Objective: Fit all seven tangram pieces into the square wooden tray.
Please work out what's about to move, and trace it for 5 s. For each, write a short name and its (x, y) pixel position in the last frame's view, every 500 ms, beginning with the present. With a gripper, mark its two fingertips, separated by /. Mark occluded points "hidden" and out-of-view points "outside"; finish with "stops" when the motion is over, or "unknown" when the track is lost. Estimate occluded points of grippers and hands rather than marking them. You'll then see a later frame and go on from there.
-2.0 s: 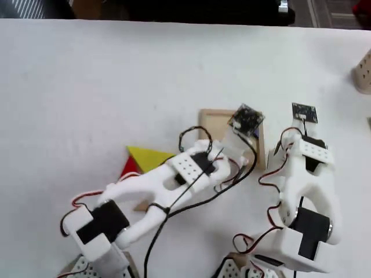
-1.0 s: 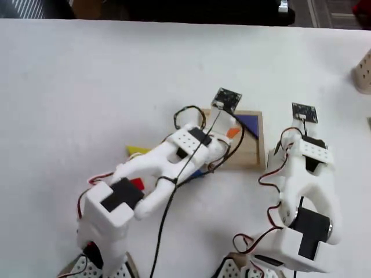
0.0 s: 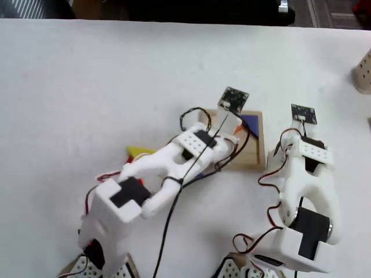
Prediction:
square wooden tray: (232, 140) (228, 136) (227, 135) (228, 137) (230, 152) (228, 152) (228, 152) (228, 152) (228, 152) (229, 151) (232, 147)
orange parallelogram: (231, 133) (226, 123) (224, 120) (220, 125) (227, 138) (225, 140) (227, 140) (231, 140) (233, 140) (236, 139) (238, 134)
purple triangle: (250, 123) (248, 120) (248, 120) (248, 122) (251, 137) (249, 137) (249, 137) (249, 137) (249, 137) (250, 136) (254, 132)
small blue triangle: (195, 171) (195, 171) (195, 171) hidden hidden (199, 185) stops
left gripper: (224, 130)/(232, 135) (213, 121)/(222, 125) (209, 122)/(218, 126) (224, 134)/(233, 138) (235, 151)/(244, 155) (207, 131)/(217, 134) (203, 129)/(213, 132) (212, 136)/(221, 139) (215, 135)/(225, 139) (219, 134)/(229, 138) (223, 130)/(233, 134)

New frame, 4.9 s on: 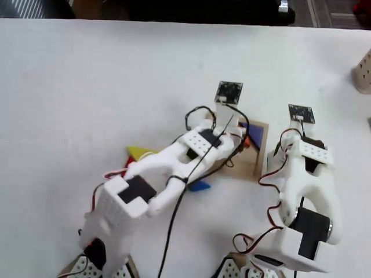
orange parallelogram: (239, 136) (236, 130) (234, 128) (233, 127) (230, 126) stops
left gripper: (224, 131)/(234, 135) (219, 126)/(228, 129) (173, 104)/(185, 104) (132, 92)/(146, 89) (105, 83)/(119, 78) (104, 82)/(119, 76) (104, 82)/(119, 76) (101, 87)/(115, 82) (78, 107)/(92, 104) (73, 110)/(87, 108) (73, 110)/(87, 107)
right gripper: (269, 153)/(290, 151) (269, 153)/(290, 151) (268, 153)/(290, 151) (241, 157)/(263, 149) (237, 126)/(259, 123) (234, 122)/(256, 119) (234, 127)/(256, 124) (230, 134)/(252, 130) (227, 139)/(248, 133) (190, 171)/(208, 158) (170, 194)/(185, 177)

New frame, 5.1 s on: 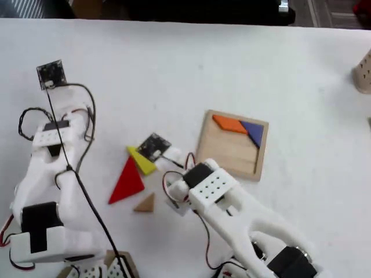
left gripper: (73, 110)/(87, 107) (73, 110)/(87, 107) (65, 110)/(78, 107) (31, 113)/(44, 107) (27, 117)/(40, 110) stops
right gripper: (169, 197)/(184, 180) (162, 209)/(173, 190) (160, 223)/(163, 202) (151, 221)/(149, 200) (147, 217)/(144, 199) (147, 212)/(144, 198) (148, 210)/(145, 197) (149, 204)/(147, 191) (160, 192)/(160, 179) (170, 194)/(170, 181) (175, 197)/(172, 184)

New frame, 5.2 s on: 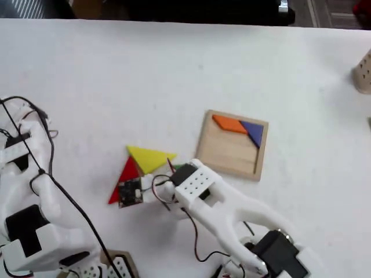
square wooden tray: (231, 145) (231, 145) (231, 145) (231, 145) (231, 145) (231, 145) (231, 145) (231, 145) (232, 142) (234, 137) (234, 137)
right gripper: (175, 196)/(172, 184) (174, 198)/(171, 186) (173, 200)/(171, 187) (174, 200)/(172, 188) (175, 199)/(174, 186) (175, 198)/(174, 186) (191, 169)/(195, 157) (212, 151)/(217, 139) (227, 139)/(234, 128) (233, 131)/(240, 121) (230, 130)/(240, 122)

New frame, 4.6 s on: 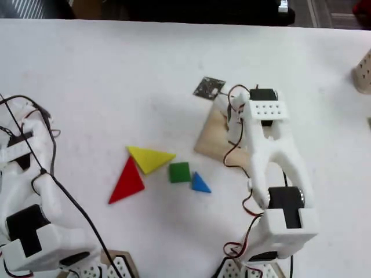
square wooden tray: (234, 137) (234, 137) (234, 137) (235, 137) (235, 139) (231, 153) (230, 158) (231, 156) stops
orange parallelogram: hidden hidden (235, 116) (236, 116) hidden (221, 138) (221, 138) (223, 136) stops
small blue triangle: (199, 184) (199, 184) (199, 184) (199, 184) (199, 184) (197, 190) (196, 192) (196, 192) (196, 192) (196, 192) hidden
right gripper: (233, 130)/(240, 120) (230, 130)/(240, 123) (228, 130)/(241, 125) (230, 131)/(243, 126) (224, 143)/(237, 137) (226, 160)/(239, 153) (225, 159)/(240, 152) (221, 149)/(238, 142) (223, 145)/(240, 139) (197, 179)/(212, 167) (190, 188)/(205, 176)

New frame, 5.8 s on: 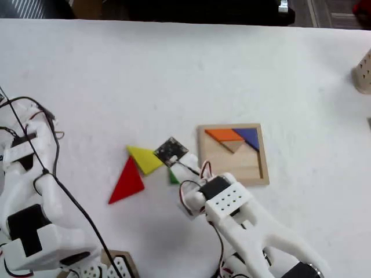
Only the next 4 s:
right gripper: (181, 203)/(195, 189) (180, 205)/(194, 191) (178, 209)/(192, 194) (177, 208)/(191, 194) (176, 206)/(189, 192) (175, 200)/(188, 186) (176, 197)/(190, 183) (177, 196)/(192, 181) (178, 194)/(194, 180)

